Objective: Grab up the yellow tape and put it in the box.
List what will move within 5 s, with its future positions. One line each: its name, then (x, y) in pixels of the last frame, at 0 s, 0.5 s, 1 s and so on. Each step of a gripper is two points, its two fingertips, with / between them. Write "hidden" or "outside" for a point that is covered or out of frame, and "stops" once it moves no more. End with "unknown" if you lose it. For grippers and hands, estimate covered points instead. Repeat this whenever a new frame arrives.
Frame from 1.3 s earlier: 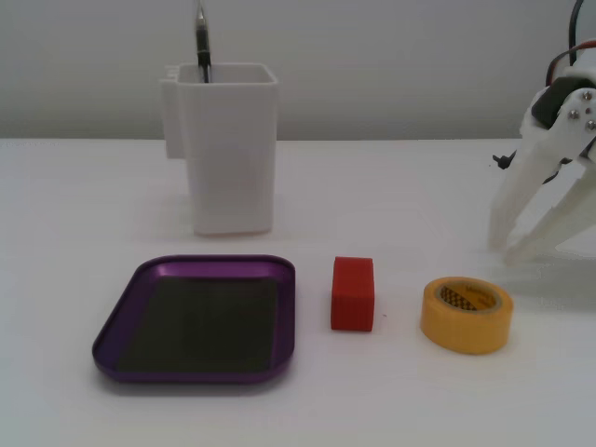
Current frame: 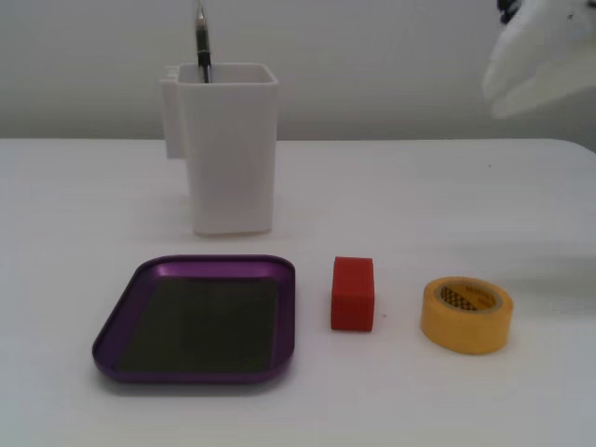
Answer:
yellow tape roll: (467, 315) (467, 315) (467, 315) (467, 315) (493, 281) (355, 9) (212, 196) (217, 258) (210, 277) (208, 284) (208, 284)
white robot gripper: (488, 96)/(496, 115) (480, 195)/(512, 199) (473, 280)/(524, 273) (475, 310)/(521, 305) (507, 284)/(531, 278) (376, 24)/(390, 45) (234, 199)/(254, 219) (236, 258)/(261, 272) (236, 173)/(269, 189) outside (502, 54)/(518, 91)

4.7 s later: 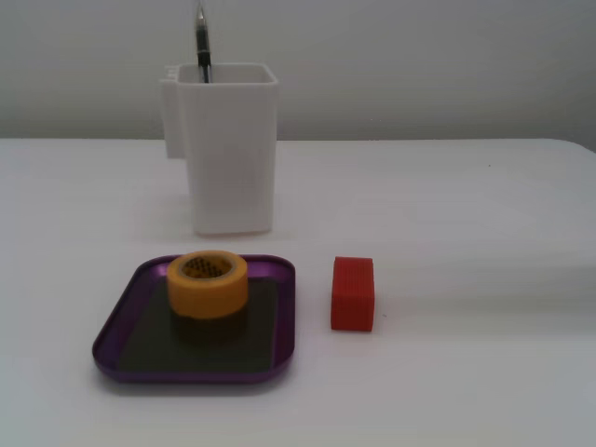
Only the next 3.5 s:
white robot gripper: outside (502, 54)/(518, 91) (507, 222)/(529, 243) (516, 266)/(529, 273) (519, 269)/(529, 273) stops

